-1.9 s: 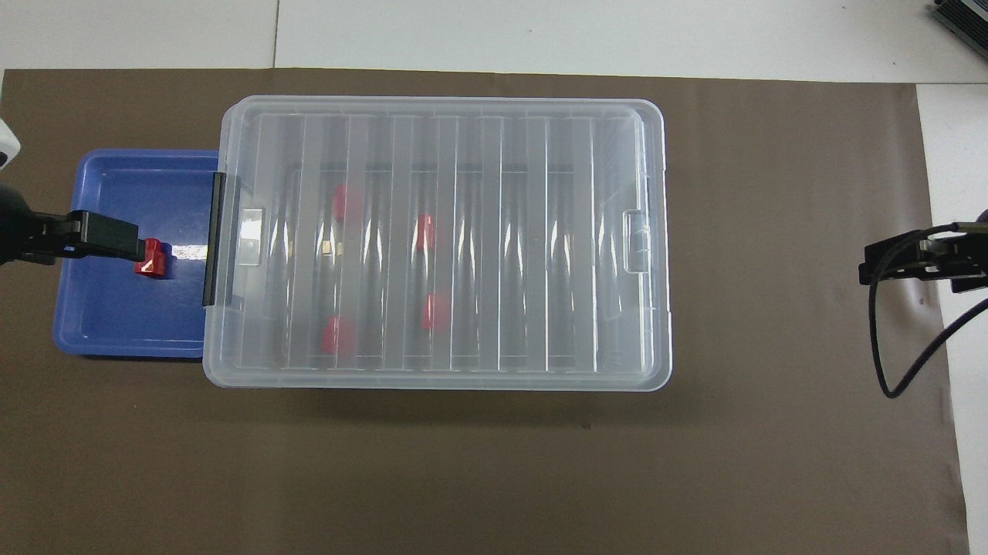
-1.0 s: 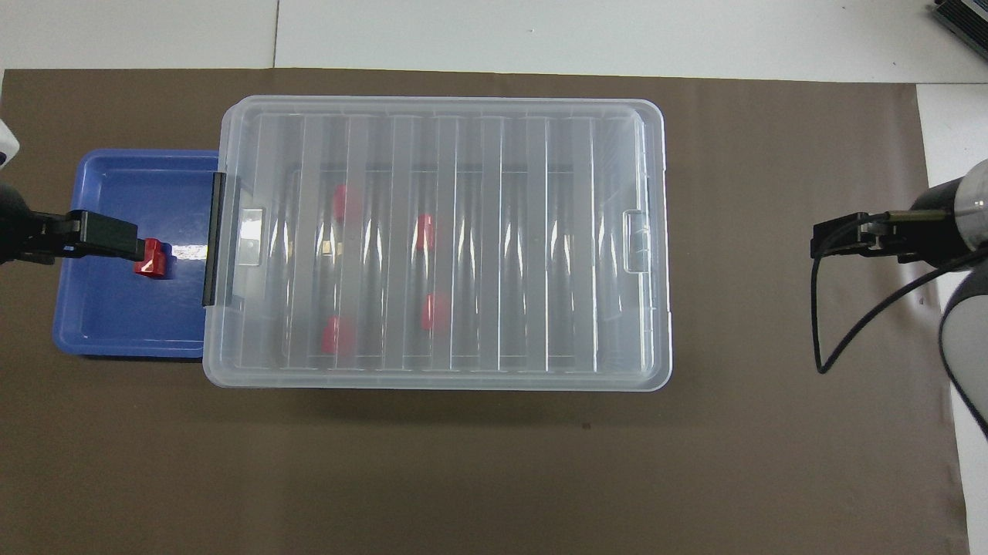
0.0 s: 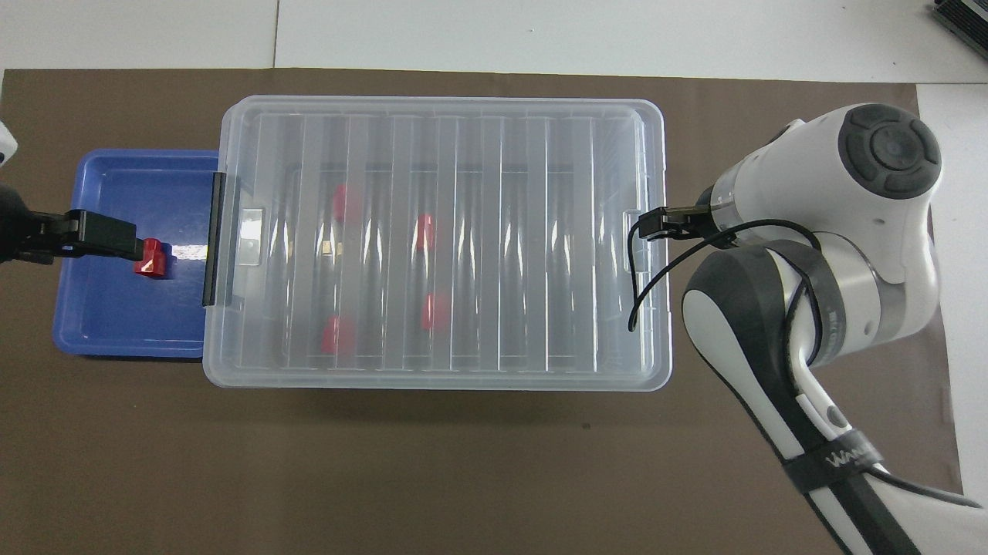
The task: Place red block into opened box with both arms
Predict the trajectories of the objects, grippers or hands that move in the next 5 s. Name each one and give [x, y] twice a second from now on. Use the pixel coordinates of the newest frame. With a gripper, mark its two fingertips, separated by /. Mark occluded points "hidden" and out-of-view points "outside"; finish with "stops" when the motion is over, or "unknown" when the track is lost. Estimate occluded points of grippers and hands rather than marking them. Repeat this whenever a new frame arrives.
clear plastic lid: [440, 242] [440, 242] [447, 241] [468, 240] [495, 240] [515, 240] [531, 240] [545, 240] [561, 241] [576, 243] [588, 244]
robot's left gripper: [132, 248]/[47, 252] [130, 246]/[44, 251] [130, 244]/[44, 248] [129, 242]/[43, 247] [119, 229]/[35, 234] [116, 224]/[37, 228] [126, 242]/[59, 246] [139, 245]/[77, 250] [156, 245]/[99, 250] [166, 251]/[111, 255] [160, 252]/[123, 254]
robot's right gripper: [716, 233]/[652, 233] [710, 237]/[648, 236] [717, 234]/[654, 235] [741, 229]/[676, 230] [765, 226]/[700, 225] [787, 224]/[720, 223] [802, 226]/[735, 224] [815, 227]/[746, 225] [833, 227]/[763, 227] [850, 229]/[779, 230] [864, 231]/[791, 231]

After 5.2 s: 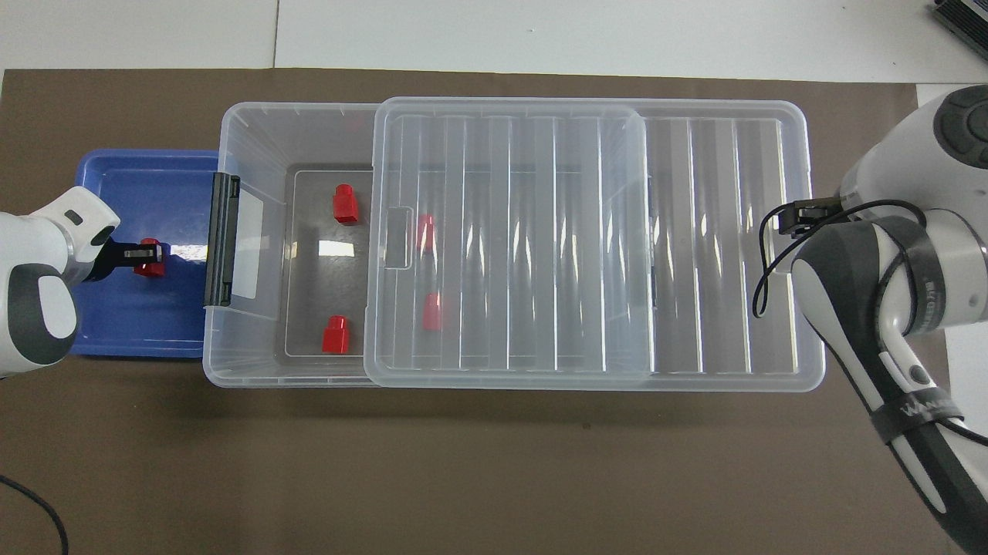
red block: [150, 257] [148, 255] [113, 238] [139, 221] [236, 225] [290, 243] [304, 260] [314, 264] [320, 264] stops
robot's left gripper: [153, 252]/[133, 253] [152, 250]/[132, 251] [121, 230]/[99, 231] [141, 206]/[114, 210] [243, 206]/[216, 212] [299, 228]/[276, 233] [310, 249]/[289, 253] [321, 253]/[300, 257] [328, 253]/[308, 257] [333, 252]/[313, 256] [346, 248]/[292, 260]
robot's right gripper: [870, 230]/[797, 231] [879, 230]/[805, 231] [881, 222]/[806, 222] [907, 242]/[827, 233] [950, 276]/[863, 262] stops

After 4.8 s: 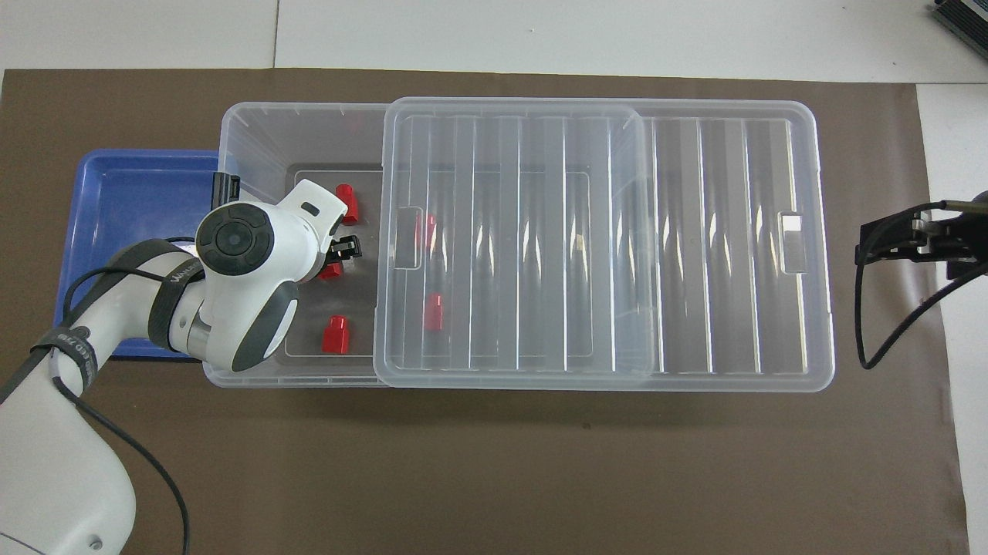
clear plastic lid: [602, 244] [602, 244] [602, 244] [602, 244] [602, 244] [602, 244] [602, 244] [600, 243] [581, 242] [537, 242] [495, 243]
robot's left gripper: [342, 249]/[301, 258] [340, 246]/[285, 259] [332, 246]/[274, 260] [307, 241]/[242, 257] [242, 229]/[162, 244] [91, 251]/outside [97, 249]/[5, 260] [95, 252]/[9, 264] stops
robot's right gripper: [946, 271]/[860, 257] [949, 272]/[864, 258] [949, 272]/[864, 258] [949, 272]/[864, 258] [939, 256]/[867, 246] [893, 245]/[889, 245] [846, 223]/[845, 223] [823, 216]/[822, 216] [803, 206]/[802, 206] [758, 206]/[758, 206] [718, 211]/[717, 211]

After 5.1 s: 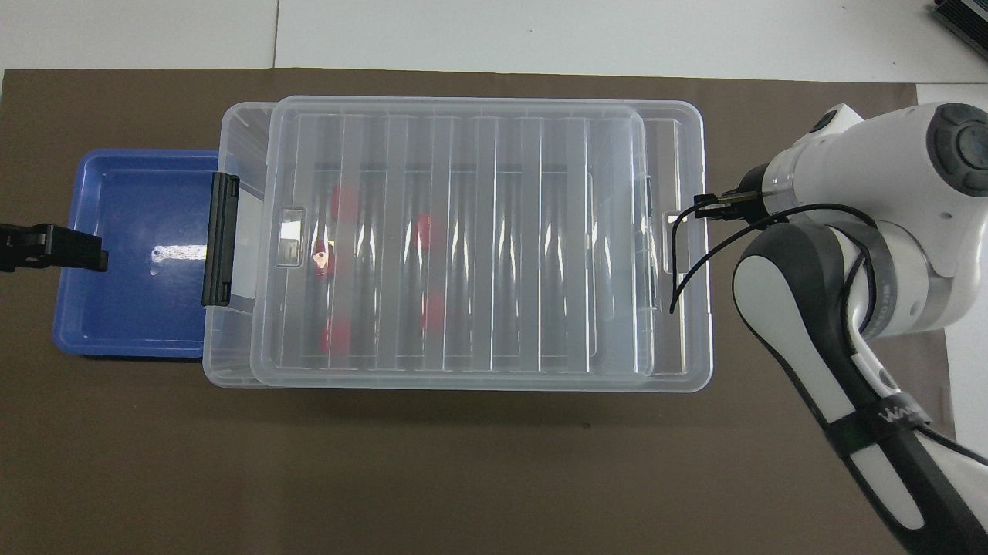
clear plastic lid: [483, 244] [468, 244] [462, 244] [454, 244] [454, 244] [443, 242] stops
robot's left gripper: [96, 259]/[9, 260] [97, 259]/[9, 260] [97, 259]/[10, 260] [106, 259]/[19, 259] [103, 260]/[17, 260] [97, 260]/[10, 260] [86, 261]/outside stops
robot's right gripper: [706, 213]/[705, 213] [690, 216]/[690, 216] [685, 217]/[685, 217] [678, 219]/[678, 219] [677, 219]/[677, 219] [670, 221]/[669, 221] [682, 226]/[666, 227] [789, 221]/[723, 225] [887, 251]/[810, 249] [938, 283]/[852, 275] [940, 283]/[855, 278]

